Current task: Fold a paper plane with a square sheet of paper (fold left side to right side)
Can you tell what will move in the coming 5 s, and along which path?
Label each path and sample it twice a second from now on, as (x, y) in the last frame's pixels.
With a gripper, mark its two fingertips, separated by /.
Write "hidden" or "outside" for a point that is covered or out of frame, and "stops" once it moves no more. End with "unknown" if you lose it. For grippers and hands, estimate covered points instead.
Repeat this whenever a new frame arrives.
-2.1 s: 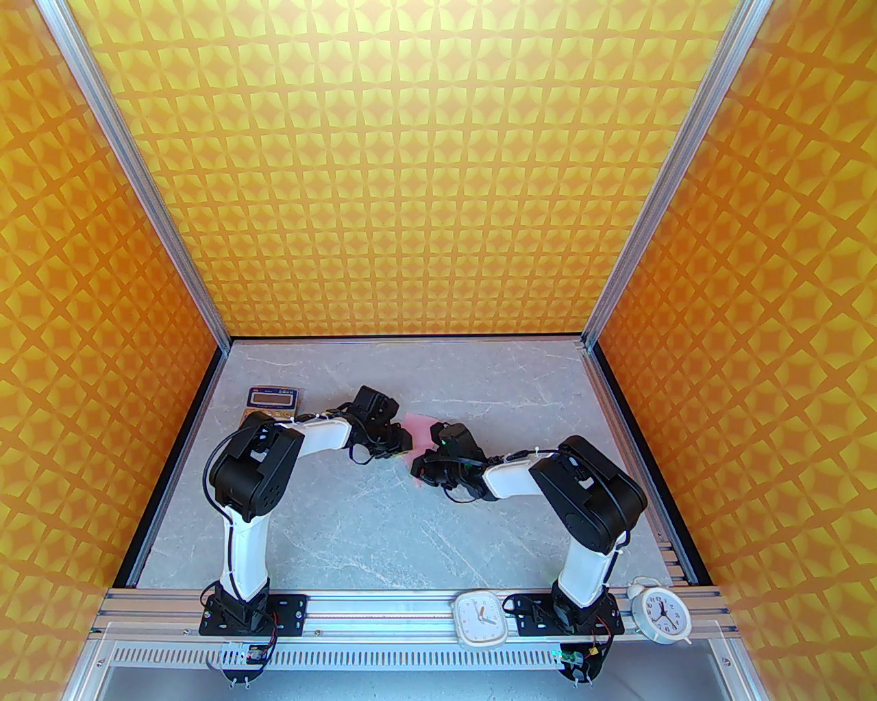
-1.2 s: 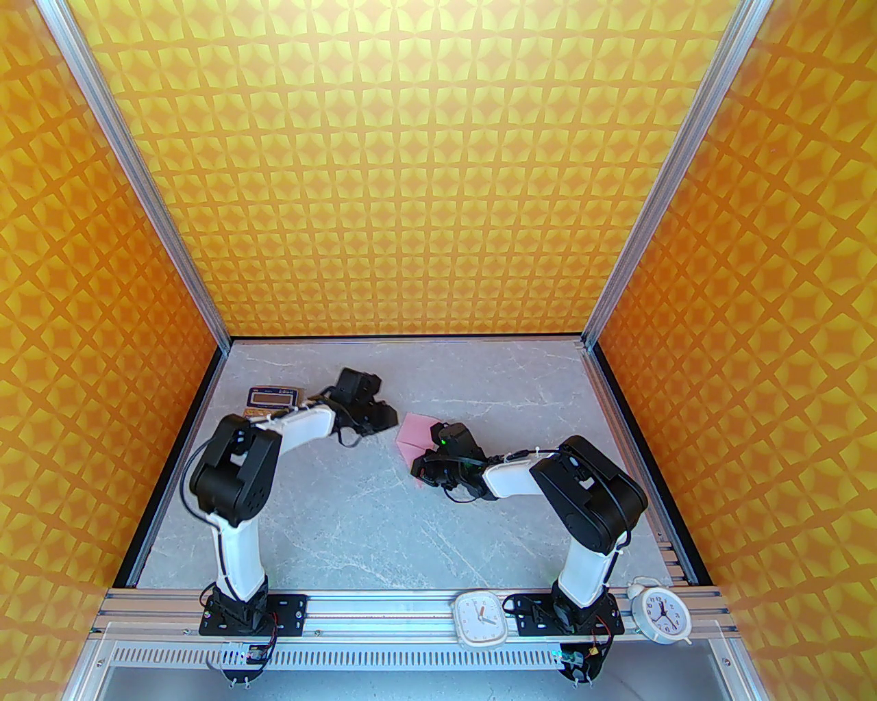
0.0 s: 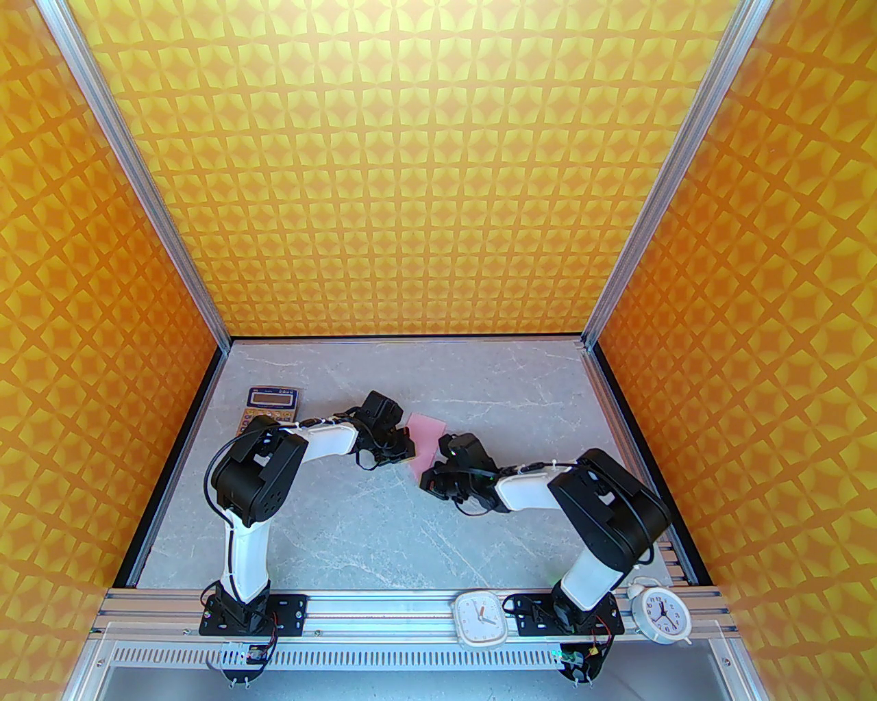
left gripper: (415, 456)/(415, 453) (415, 456)/(415, 453) (415, 455)/(415, 452) (415, 455)/(415, 452) (416, 455)/(416, 452) (417, 455)/(417, 452) (414, 452)/(414, 449) (406, 444)/(407, 439) stops
right gripper: (421, 489)/(421, 485) (426, 498)/(426, 495) (418, 482)/(418, 479) (416, 474)/(416, 471) (427, 478)/(427, 475) (431, 463)/(431, 459) (426, 456)/(427, 452) stops

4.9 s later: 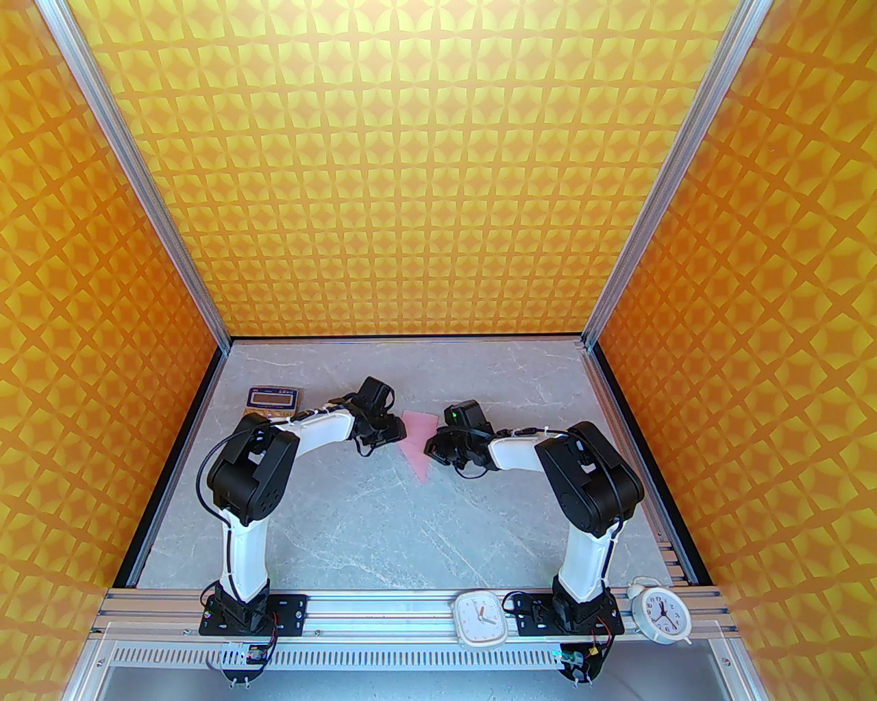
right gripper: (423, 453)/(423, 450) (423, 453)/(423, 450) (423, 453)/(423, 450) (423, 453)/(423, 450) (423, 456)/(423, 453) (423, 459)/(423, 457) (422, 463)/(422, 460) (412, 459)/(412, 456) (412, 462)/(412, 460) (417, 473)/(417, 471) (418, 478)/(418, 475)

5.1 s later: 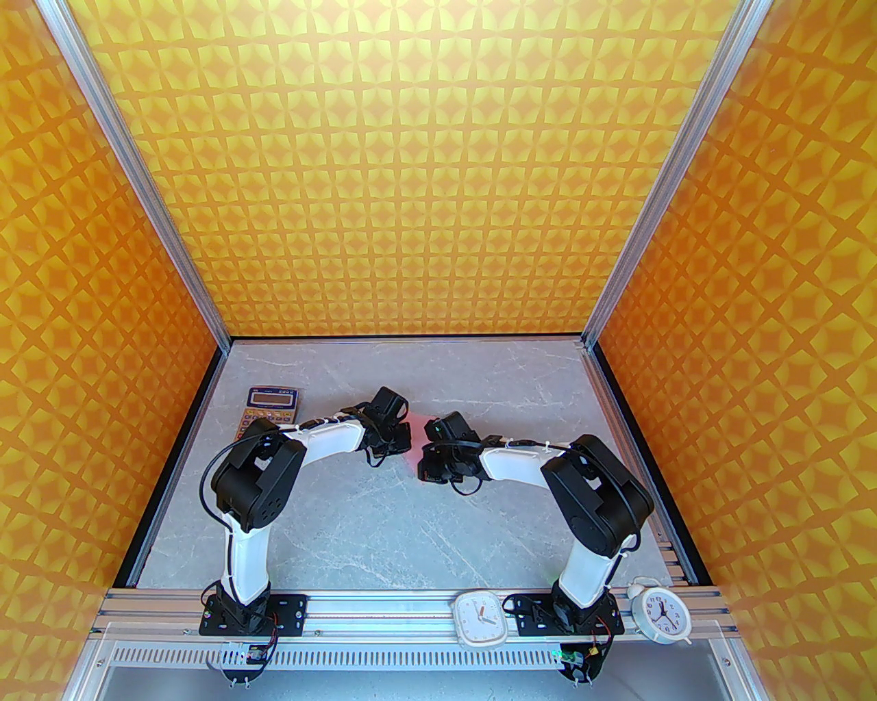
left gripper: (411, 449)/(411, 446) (410, 450)/(410, 447) (409, 450)/(409, 448) (408, 450)/(408, 448) (408, 450)/(408, 448) (408, 450)/(408, 448) (412, 446)/(414, 444) (420, 437)/(421, 435) (426, 432)/(427, 429) (429, 429)/(431, 426) (431, 428)/(433, 425)
right gripper: (418, 479)/(418, 476) (428, 471)/(428, 467) (429, 458)/(430, 453) (424, 453)/(426, 448) (426, 448)/(426, 442) (423, 456)/(425, 453) stops

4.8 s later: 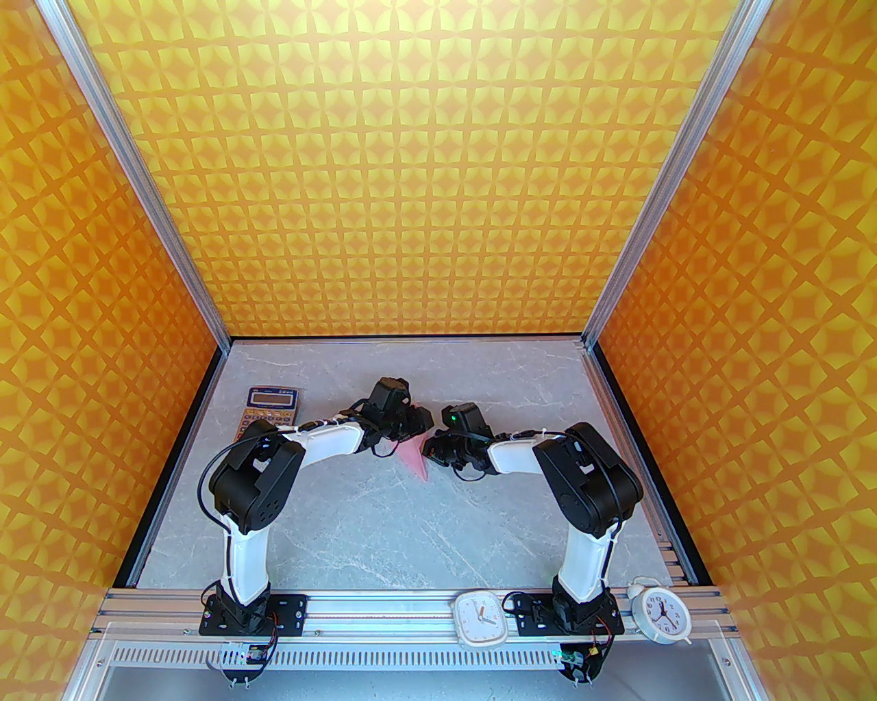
left gripper: (432, 427)/(433, 424) (431, 428)/(433, 425) (431, 429)/(432, 426) (430, 430)/(432, 427) (426, 432)/(428, 429) (422, 435)/(423, 433) (418, 440)/(419, 437) (411, 440)/(413, 437) stops

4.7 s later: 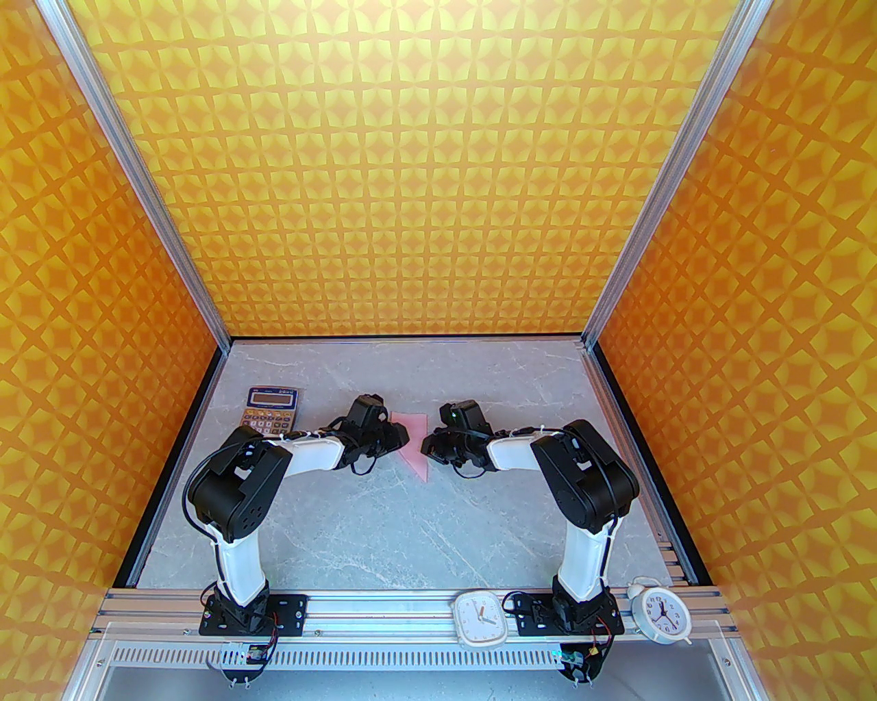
right gripper: (421, 453)/(421, 450) (418, 457)/(418, 454) (416, 460)/(416, 458) (414, 464)/(414, 461) (413, 463)/(413, 460) (411, 462)/(411, 459) (410, 465)/(410, 462) (411, 472)/(411, 470) stops

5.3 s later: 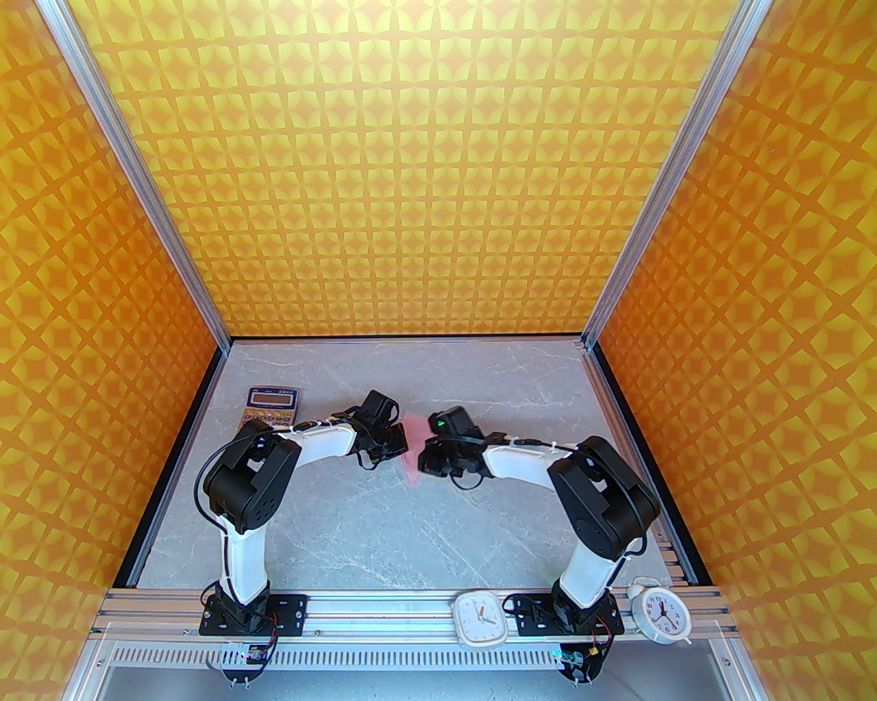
left gripper: (407, 452)/(407, 449) (407, 452)/(407, 449) (407, 452)/(407, 449) (407, 452)/(408, 448) (411, 446)/(412, 444) (415, 439)/(416, 436) (419, 433)/(419, 430) (424, 430)/(425, 427) stops

